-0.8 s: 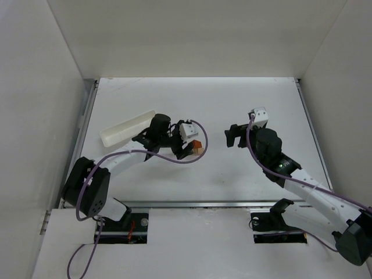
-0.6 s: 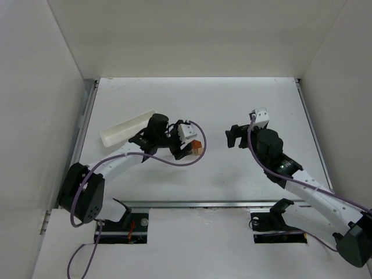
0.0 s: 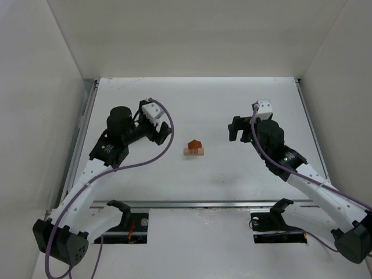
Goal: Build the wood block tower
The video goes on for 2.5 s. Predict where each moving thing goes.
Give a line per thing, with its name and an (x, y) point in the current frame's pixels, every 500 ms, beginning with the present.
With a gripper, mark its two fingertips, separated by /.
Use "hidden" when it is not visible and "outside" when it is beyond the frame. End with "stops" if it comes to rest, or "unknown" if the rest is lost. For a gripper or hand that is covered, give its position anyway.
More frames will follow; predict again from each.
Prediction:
robot's left gripper: (161, 115)/(173, 128) (120, 120)/(142, 122) (111, 139)/(131, 134) (109, 142)/(130, 135) (111, 142)/(132, 135) (112, 141)/(133, 135)
robot's right gripper: (229, 124)/(250, 122) (238, 122)/(259, 123) (233, 141)/(251, 143) (244, 131)/(262, 139) (248, 133)/(266, 142) (249, 133)/(267, 142)

